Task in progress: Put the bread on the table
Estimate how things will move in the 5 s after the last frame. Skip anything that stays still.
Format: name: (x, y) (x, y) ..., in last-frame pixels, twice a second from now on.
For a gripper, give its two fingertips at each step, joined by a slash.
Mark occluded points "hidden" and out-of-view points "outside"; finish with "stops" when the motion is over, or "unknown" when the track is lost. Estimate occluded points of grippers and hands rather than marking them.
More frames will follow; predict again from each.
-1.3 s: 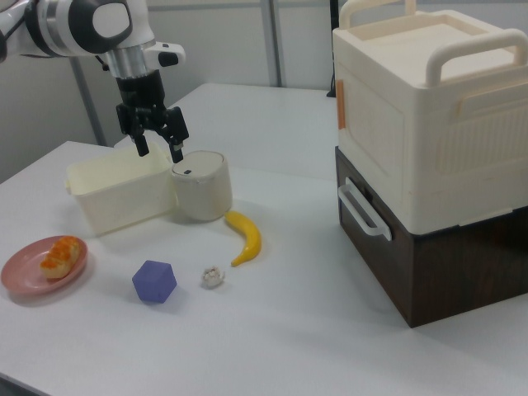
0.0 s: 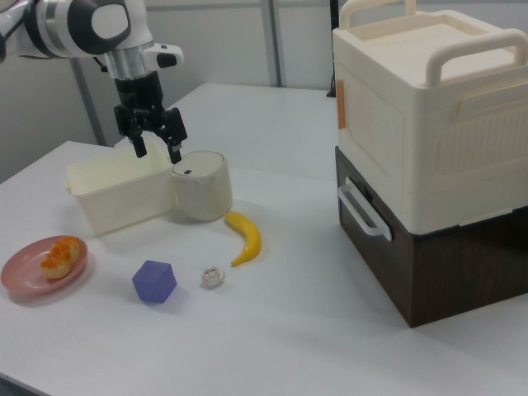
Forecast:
golden bread roll: (61, 257) (61, 257) (61, 257) (61, 257) (61, 257) (61, 257) (61, 257) (60, 258) (56, 259) (63, 242) (111, 234)
gripper: (178, 162)/(146, 157) (124, 174)/(91, 168) (77, 214)/(45, 209) (74, 243)/(44, 239) (81, 254)/(59, 251) (107, 219)/(84, 218) (90, 230)/(61, 228) (75, 253)/(47, 251) (68, 260)/(48, 258) (67, 248)/(49, 247) (126, 230)/(107, 230)

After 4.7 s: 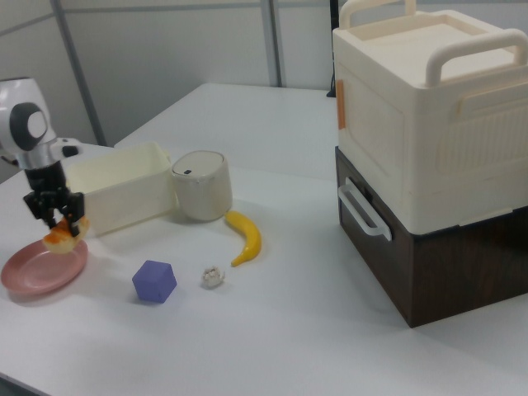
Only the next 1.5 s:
golden bread roll: (66, 234) (138, 233) (143, 246) (147, 258)
gripper: (79, 235)/(60, 234) (151, 234)/(128, 234) (162, 221)/(129, 220) (175, 175)/(142, 172)

